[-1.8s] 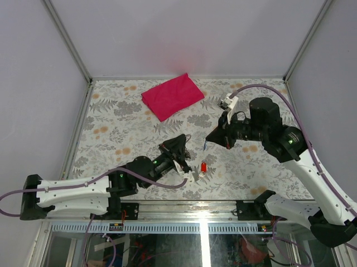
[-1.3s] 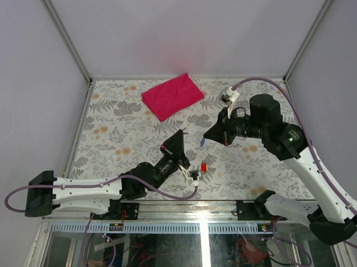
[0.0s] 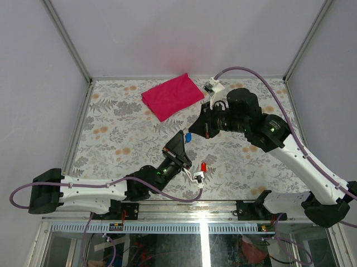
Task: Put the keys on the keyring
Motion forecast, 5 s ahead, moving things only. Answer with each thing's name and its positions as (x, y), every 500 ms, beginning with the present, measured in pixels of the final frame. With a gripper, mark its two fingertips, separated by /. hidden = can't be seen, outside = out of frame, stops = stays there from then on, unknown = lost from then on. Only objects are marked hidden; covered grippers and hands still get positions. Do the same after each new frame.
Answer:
key with blue tag: (188, 137) (188, 138) (187, 139) (188, 139) (192, 141) (194, 140) (194, 140) (191, 142) (192, 143) (190, 144) (185, 146)
robot's right gripper: (189, 129)/(189, 129) (188, 131)/(188, 131) (189, 132)/(189, 132) (188, 132)/(188, 132) (189, 132)/(189, 132) (190, 133)/(190, 133) (194, 134)/(194, 134) (194, 136)/(194, 136) (191, 136)/(191, 136) (192, 137)/(193, 136) (202, 138)/(208, 131)

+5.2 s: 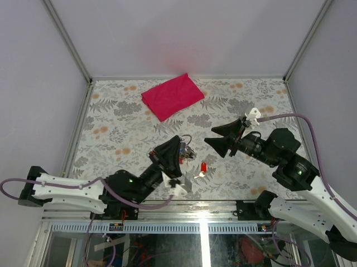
large keyring with bunch of keys: (186, 149) (178, 157) (180, 163) (183, 167) (182, 168) (181, 167) (180, 164) (184, 162) (187, 162) (188, 165) (188, 166)
key with blue tag: (183, 148) (182, 154) (186, 159) (187, 161) (187, 162) (189, 163) (189, 164) (194, 165) (198, 164) (199, 166) (198, 168)
robot's left gripper: (181, 138)/(182, 139) (182, 146)/(183, 148) (185, 152)/(186, 154) (186, 154)/(187, 156) (187, 154)/(188, 157) (186, 152)/(187, 156) (185, 148)/(191, 158) (177, 144)/(183, 158) (174, 148)/(179, 163) (185, 157)/(187, 164) (187, 159)/(188, 160)
robot's right gripper: (204, 138)/(211, 129) (200, 146)/(203, 134) (193, 154)/(194, 142) (192, 159)/(191, 148) (187, 157)/(187, 153) (187, 155)/(187, 155) (187, 153)/(187, 153) (193, 151)/(193, 151) (197, 151)/(197, 151) (197, 153)/(197, 153) (198, 156)/(198, 156)

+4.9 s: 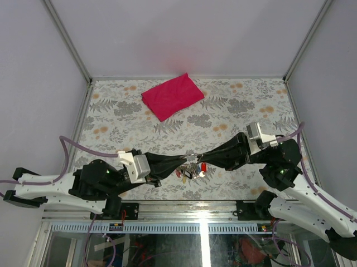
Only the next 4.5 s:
large keyring with bunch of keys: (189, 167) (182, 160) (177, 148) (205, 140) (234, 132) (259, 127) (255, 126) stops
key with blue tag: (198, 168) hidden hidden hidden hidden hidden hidden (264, 117) stops
robot's left gripper: (188, 159)/(188, 160) (181, 154)/(182, 155) (176, 141)/(177, 141) (195, 137)/(195, 137) (239, 127)/(239, 128) (252, 111)/(254, 112) (237, 102)/(248, 111) (188, 116)/(205, 126) (141, 134)/(161, 138) (132, 139)/(153, 142)
robot's right gripper: (198, 156)/(198, 156) (214, 150)/(217, 139) (219, 143)/(231, 132) (226, 142)/(241, 131) (234, 142)/(249, 131) (228, 147)/(241, 138) (231, 146)/(248, 138) (232, 152)/(250, 142) (235, 150)/(254, 143) (238, 152)/(258, 145)

